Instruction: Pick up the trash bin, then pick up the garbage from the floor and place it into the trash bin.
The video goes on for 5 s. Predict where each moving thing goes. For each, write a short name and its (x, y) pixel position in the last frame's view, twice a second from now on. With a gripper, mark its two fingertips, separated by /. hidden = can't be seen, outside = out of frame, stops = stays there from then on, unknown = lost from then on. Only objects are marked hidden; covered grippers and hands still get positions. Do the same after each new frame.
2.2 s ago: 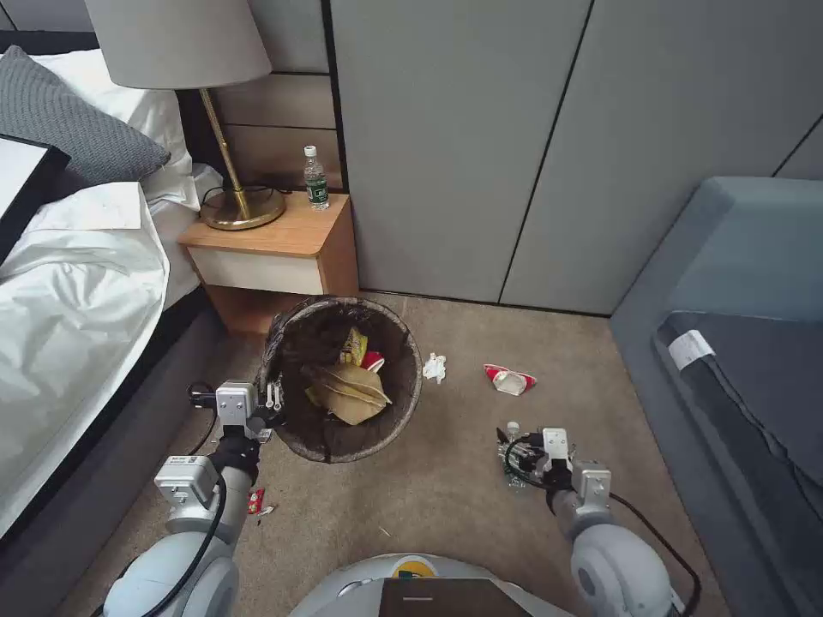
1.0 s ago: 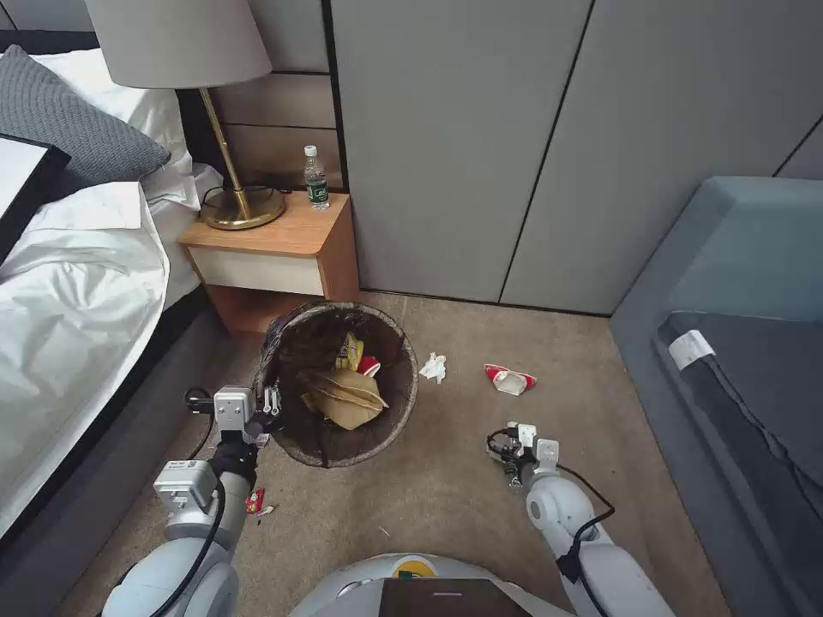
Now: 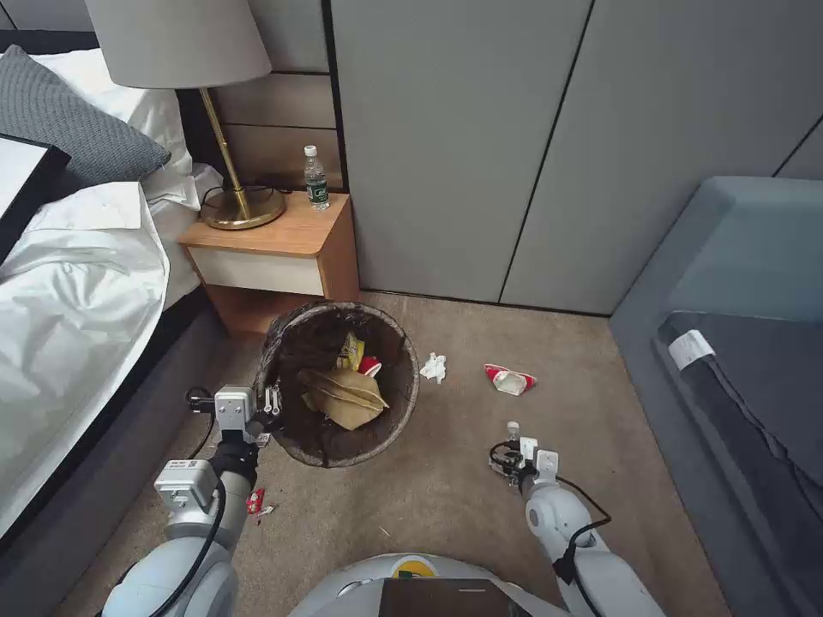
clear plastic bottle with green label: (514, 456) (514, 456) (516, 448) (516, 408) (483, 335) (439, 314) (390, 326) (345, 356) (340, 403) (344, 415) (346, 418)
robot's right gripper: (532, 460)/(492, 453) (528, 462)/(499, 456) (521, 460)/(509, 457) (530, 402)/(518, 401) (497, 321)/(484, 324) (413, 307)/(401, 318) (360, 329)/(349, 341) (356, 329)/(331, 356) (369, 318)/(328, 363) (405, 296)/(361, 342) (513, 259)/(459, 281)

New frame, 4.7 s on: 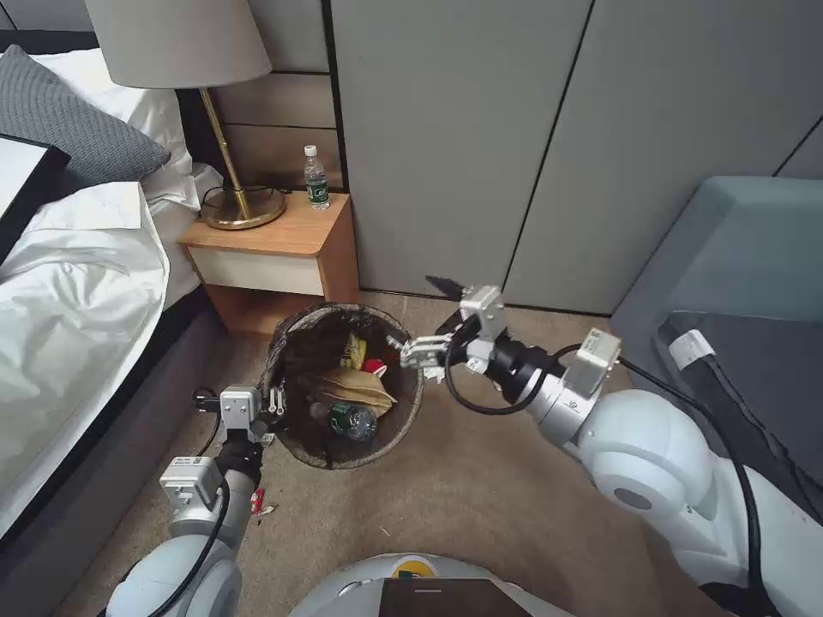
crushed red and white paper cup: hidden hidden hidden (511, 379) (511, 380) (512, 386) (515, 398) (518, 413) (524, 433) (529, 443) (529, 443)
crumpled white tissue: (435, 368) (435, 368) (435, 368) (435, 368) (435, 368) (436, 374) (437, 386) (437, 400) (439, 419) (440, 429) (440, 429)
robot's right gripper: (433, 281)/(385, 319) (550, 286)/(493, 301) (600, 339)/(533, 341) (614, 353)/(544, 351) (612, 358)/(544, 357) (610, 359)/(543, 357) (606, 359)/(540, 358) (603, 359)/(537, 358) (601, 358)/(535, 357) (600, 368)/(538, 369) (579, 403)/(529, 414)

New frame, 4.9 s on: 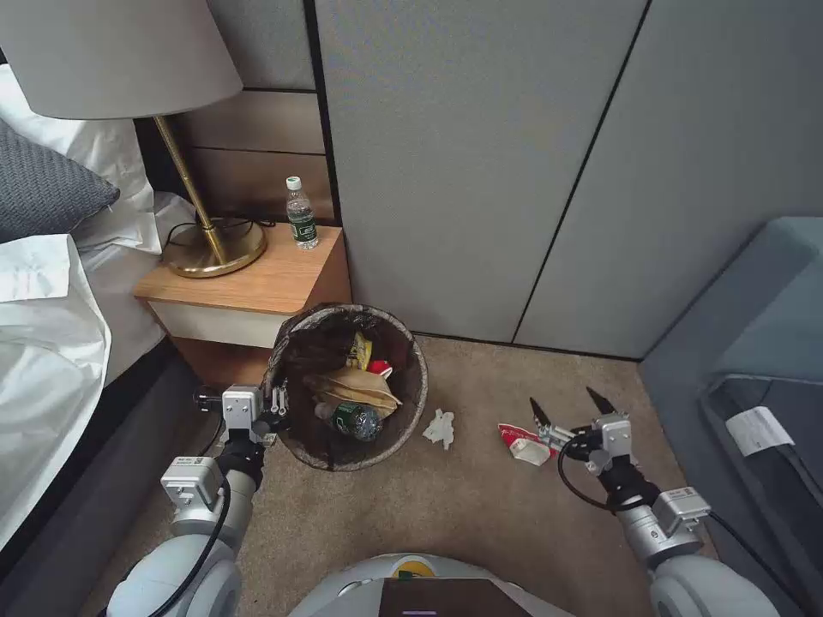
crushed red and white paper cup: (529, 443) (529, 443) (529, 443) (529, 443) (529, 443) (528, 443) (527, 442) (528, 441) (531, 438) (536, 388) (509, 343)
robot's right gripper: (585, 395)/(532, 405) (562, 420)/(519, 433) (548, 409)/(510, 424) (551, 423)/(515, 437) (551, 434)/(517, 448) (546, 441)/(513, 454) (540, 443)/(511, 454) (529, 443)/(518, 448) (530, 437)/(530, 437) (535, 383)/(535, 383) (499, 337)/(499, 337)

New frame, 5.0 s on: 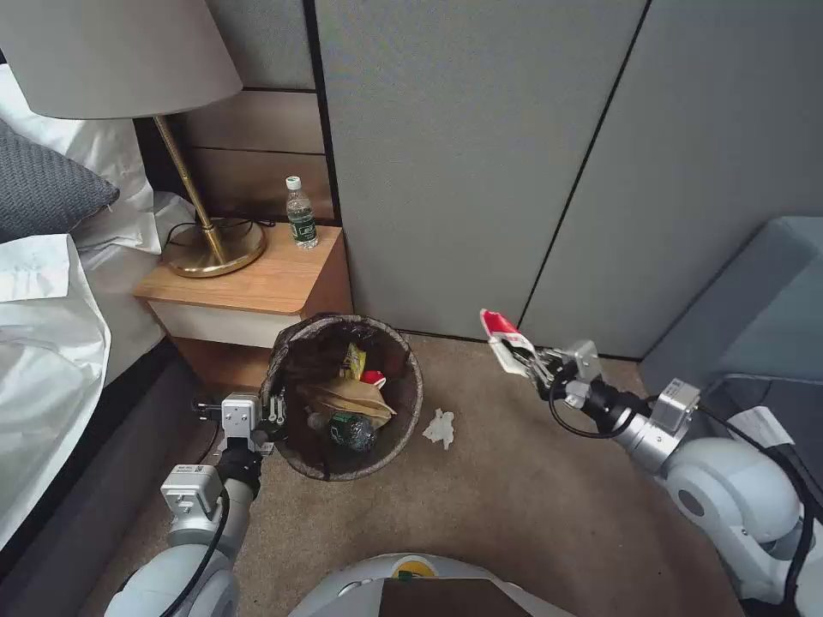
crushed red and white paper cup: (509, 343) (426, 349) (369, 364) (353, 374) (338, 372) stops
robot's right gripper: (499, 337)/(499, 337) (421, 341)/(421, 341) (375, 369)/(375, 369) (356, 378)/(356, 378) (363, 361)/(345, 388) (376, 346)/(340, 400) (409, 313)/(368, 366) (493, 286)/(446, 316) (569, 324)/(510, 343) (554, 353)/(502, 370) (521, 371)/(479, 386)

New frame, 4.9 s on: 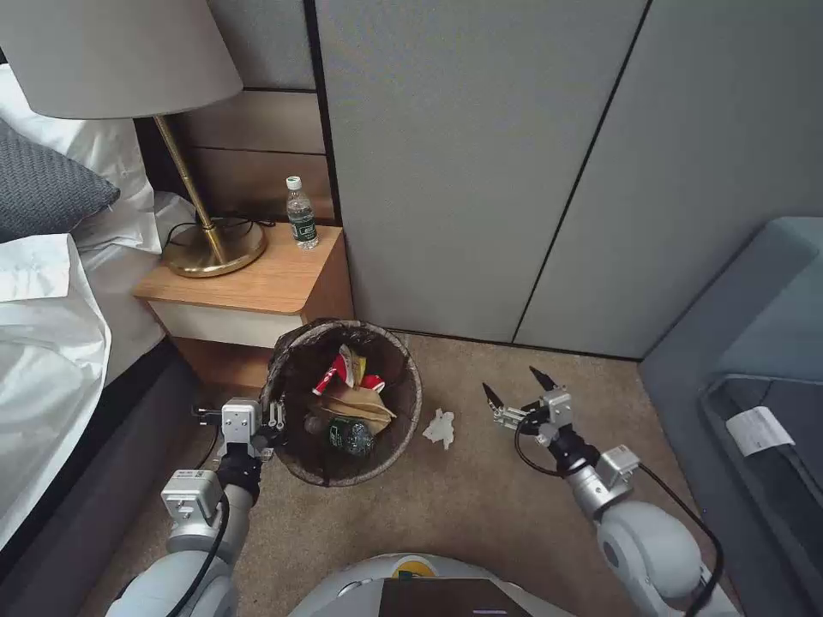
robot's right gripper: (526, 370)/(483, 385) (495, 379)/(457, 395) (485, 402)/(450, 416) (478, 415)/(445, 428) (473, 412)/(440, 425) (465, 411)/(433, 425) (458, 415)/(427, 430) (457, 420)/(426, 435) (453, 423)/(427, 436) (447, 425)/(431, 432) (443, 425)/(443, 425)

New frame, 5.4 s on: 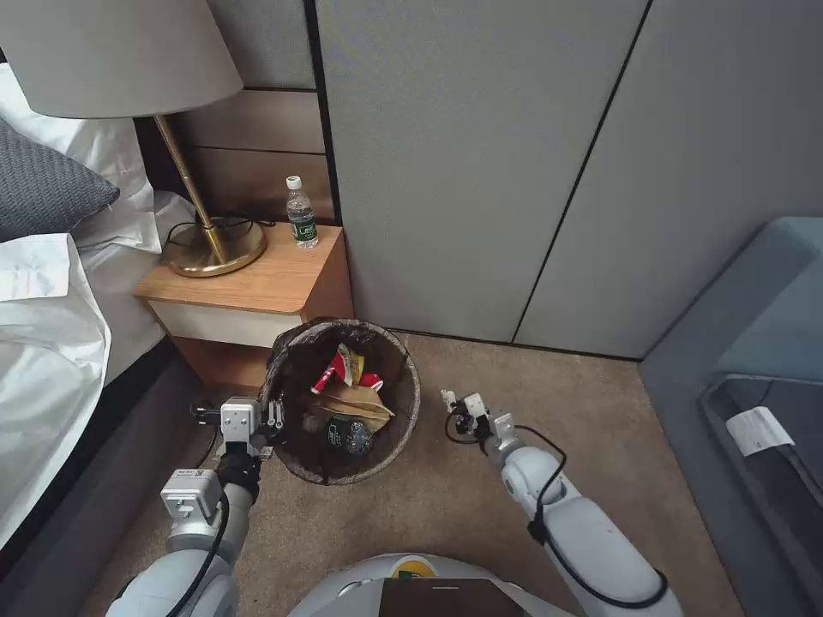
crumpled white tissue: (451, 405) (427, 379) (403, 352) (364, 353) (328, 376) (341, 389) (354, 401) stops
robot's right gripper: (449, 404)/(449, 404) (459, 357)/(458, 357) (431, 314)/(431, 314) (350, 356)/(350, 356) (335, 372)/(327, 384) (348, 353)/(317, 399) (358, 345)/(319, 402) (366, 330)/(324, 388) (417, 301)/(368, 343) (539, 316)/(479, 333) (600, 342)/(530, 346)

